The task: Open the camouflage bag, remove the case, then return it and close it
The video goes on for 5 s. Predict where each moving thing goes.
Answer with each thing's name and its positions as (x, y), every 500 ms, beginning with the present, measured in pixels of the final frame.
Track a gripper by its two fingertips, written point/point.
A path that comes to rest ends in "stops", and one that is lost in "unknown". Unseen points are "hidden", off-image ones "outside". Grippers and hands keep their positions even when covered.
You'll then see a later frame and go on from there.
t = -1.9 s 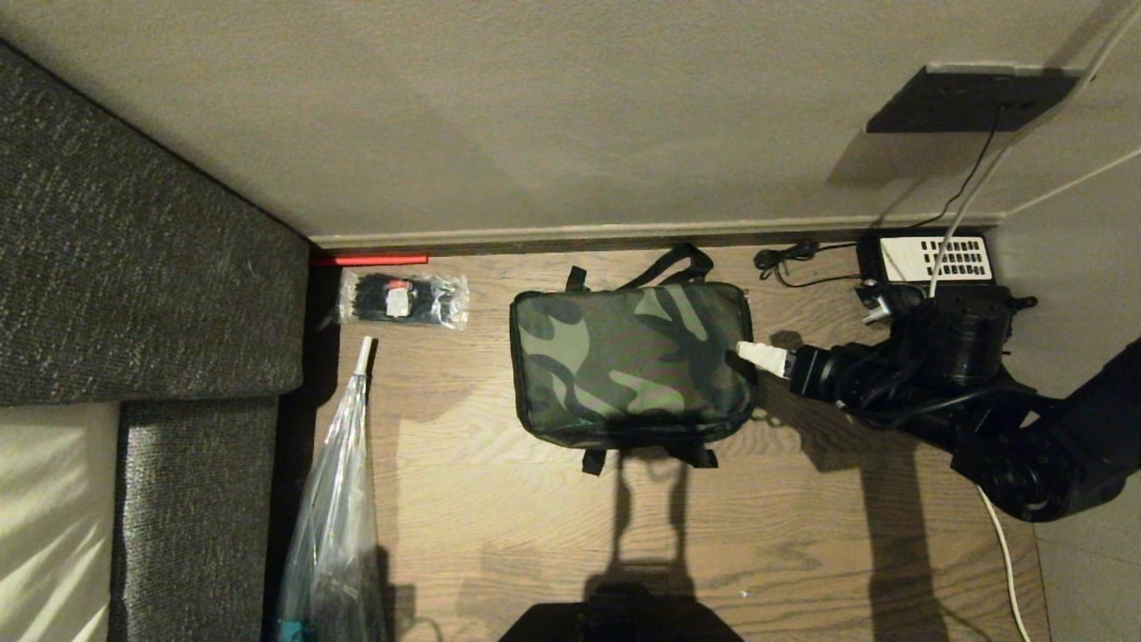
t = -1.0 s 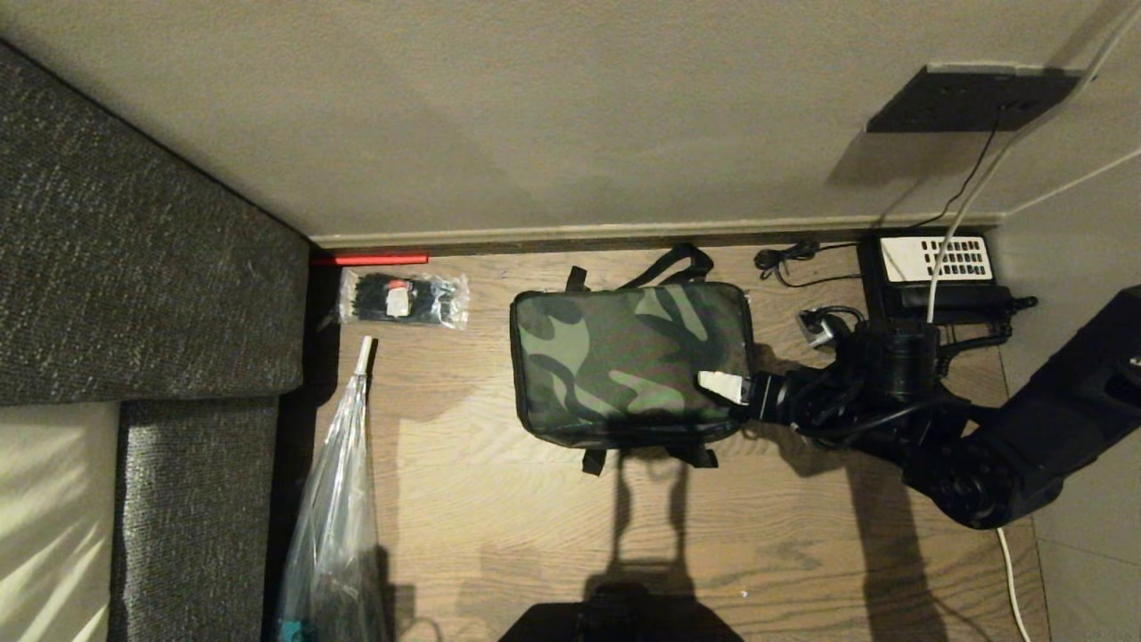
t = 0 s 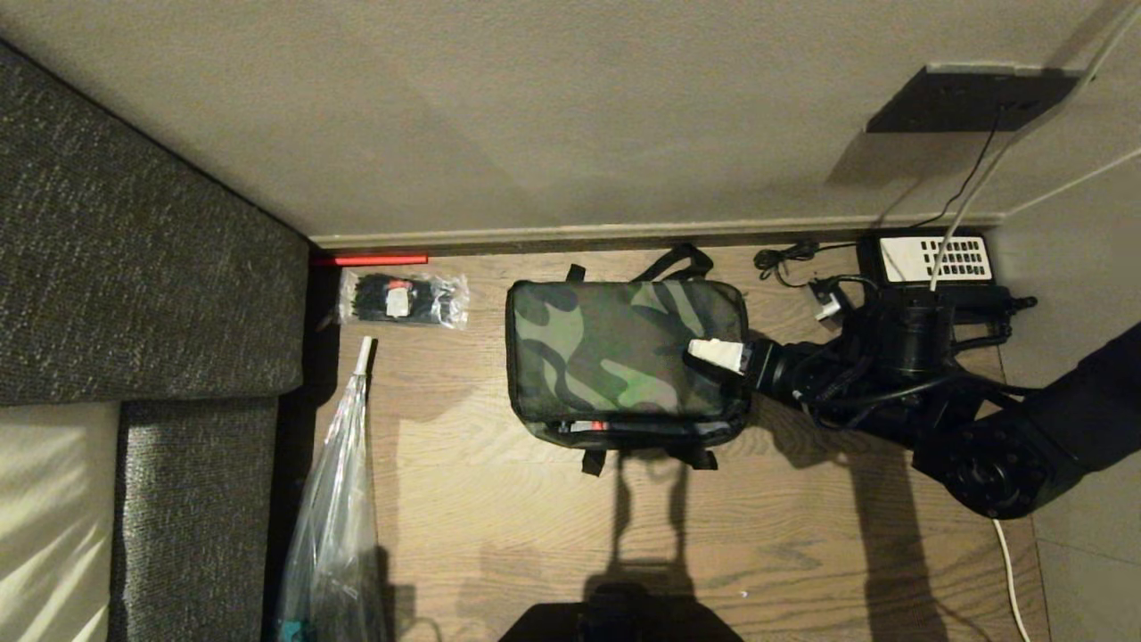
camouflage bag: (629, 362) (627, 360) (626, 357) (626, 355) (626, 354) (627, 352) (629, 348) (630, 331) (632, 319) (633, 308) (633, 305)
robot's right gripper: (691, 333)/(730, 350) (714, 335)/(719, 337) (719, 320)/(720, 320) (730, 267)/(731, 268) (735, 248)/(736, 249) (727, 236)/(743, 253) (730, 209)/(751, 239) (746, 179)/(769, 216) (758, 171)/(782, 208) (770, 163)/(799, 197) (778, 191)/(815, 217)

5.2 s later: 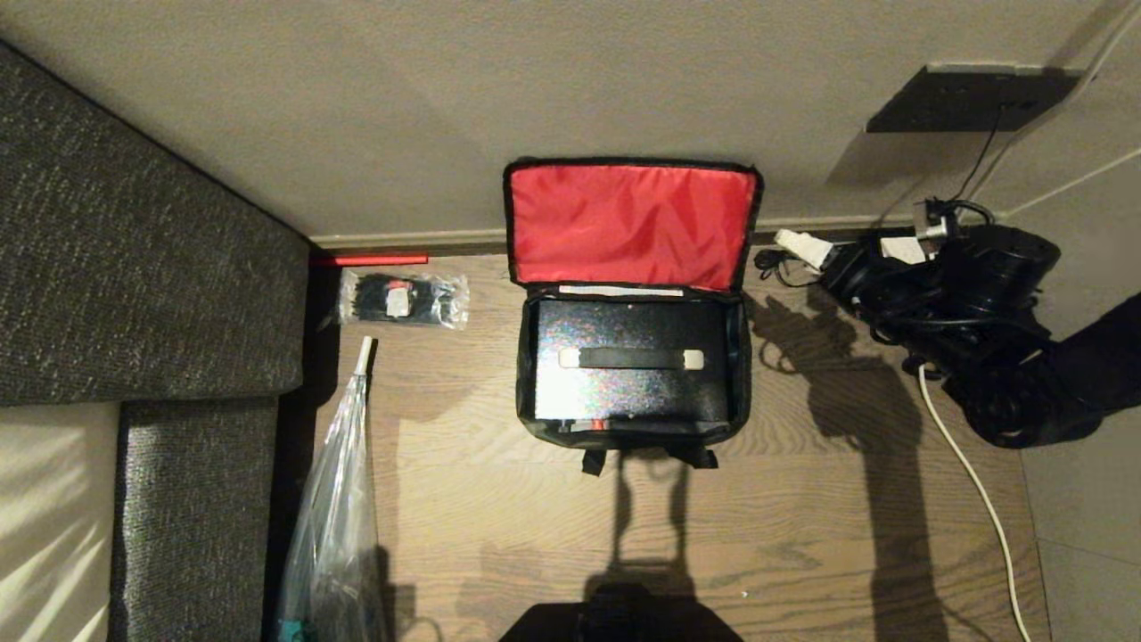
robot's right gripper: (784, 219)/(813, 244) (851, 327)/(853, 329) (1037, 443)/(1038, 443) outside outside outside outside outside outside outside outside

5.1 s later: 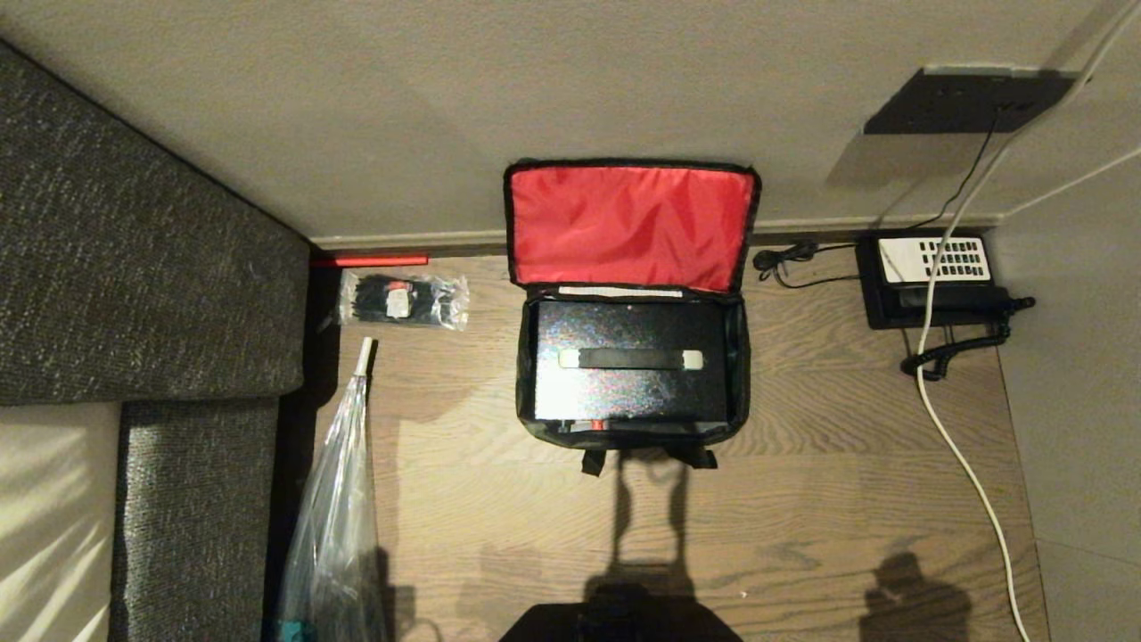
robot's right gripper: outside outside (1087, 627)/(1088, 625) (923, 407)/(924, 407) (805, 275)/(806, 275) (711, 341)/(741, 340) (662, 374)/(724, 345) (667, 379)/(726, 329) (651, 383)/(691, 319) (658, 374)/(687, 309) (650, 374)/(678, 313)

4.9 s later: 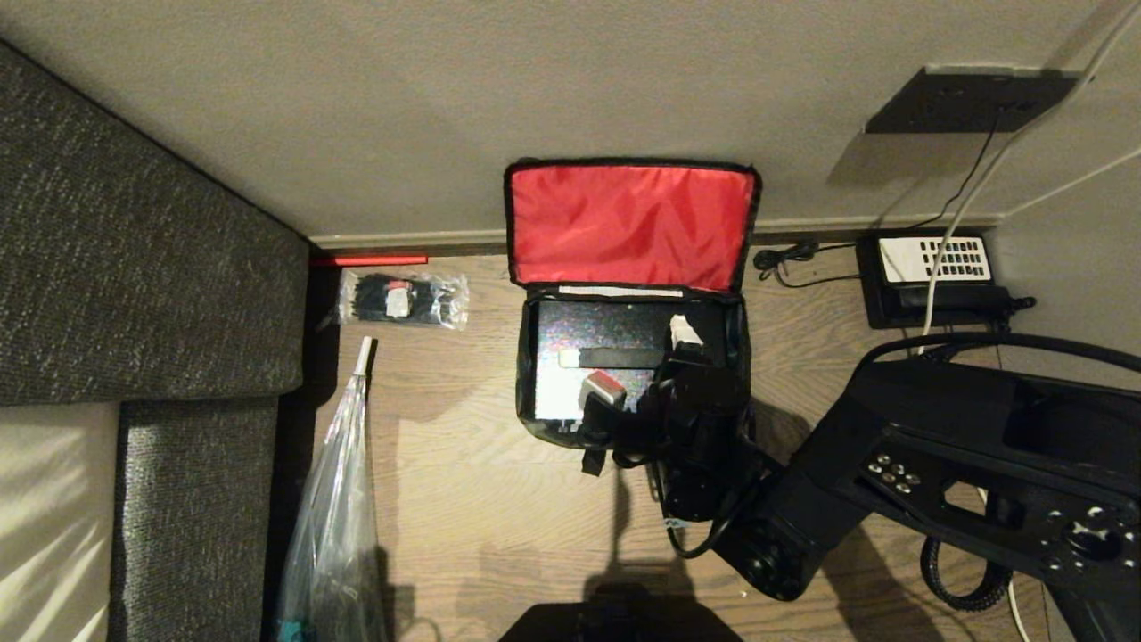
camouflage bag: (633, 305) (632, 304) (630, 300) (627, 295) (626, 294) (626, 292) (627, 290) (625, 288) (620, 285) (616, 283) (604, 289)
black case with handle: (631, 366) (631, 365) (632, 360) (633, 354) (633, 352) (633, 350) (634, 346) (632, 343) (628, 341) (623, 338) (611, 344)
robot's right gripper: (652, 374)/(679, 312) (649, 366)/(679, 308) (650, 338)/(686, 282) (651, 336)/(687, 281) (646, 334)/(676, 278) (652, 321)/(682, 266) (655, 320)/(670, 292) (661, 311)/(663, 307) (663, 316)/(666, 311) (644, 286)/(647, 281) (622, 286)/(625, 281)

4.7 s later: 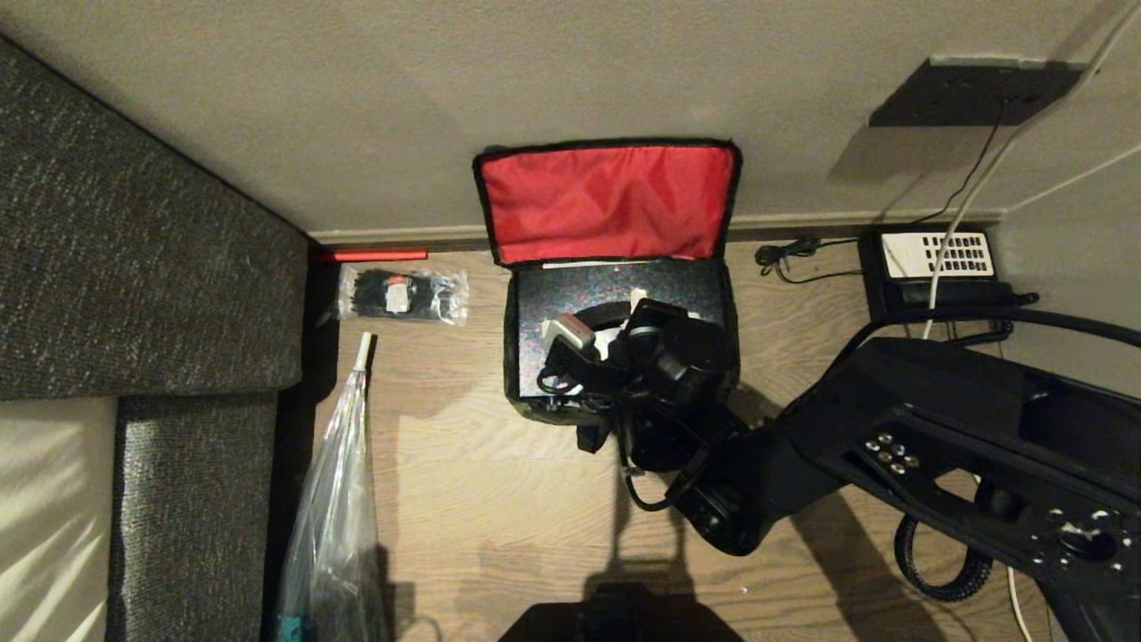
black case with handle: (620, 337) (610, 338) (607, 325) (615, 311) (647, 296) (747, 303) (853, 311) (918, 324) (895, 344) (863, 360) (855, 368)
robot's right gripper: (630, 281)/(633, 275) (615, 284)/(619, 278) (615, 259)/(619, 253) (631, 234)/(636, 227) (673, 212)/(679, 204) (792, 218)/(800, 210) (934, 230)/(945, 222) (1044, 247)/(1057, 240) (1028, 277)/(1039, 271) (932, 312)/(940, 307) (897, 327)/(903, 323)

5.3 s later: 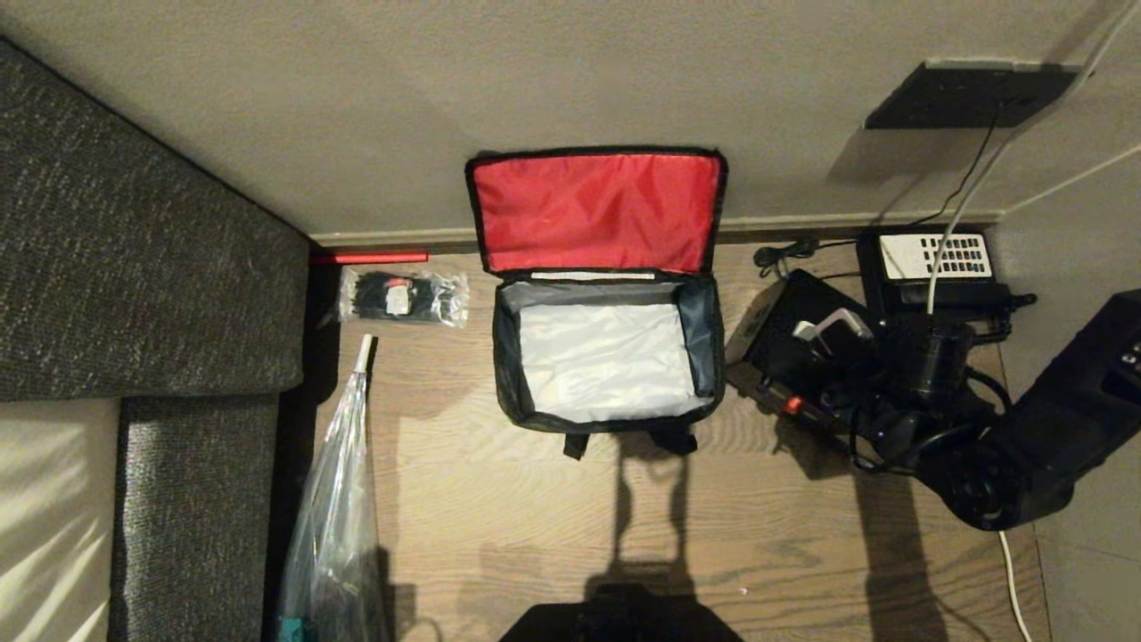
robot's right gripper: (895, 339)/(913, 328) (889, 373)/(944, 336) (996, 379)/(1075, 332) outside outside outside outside stops

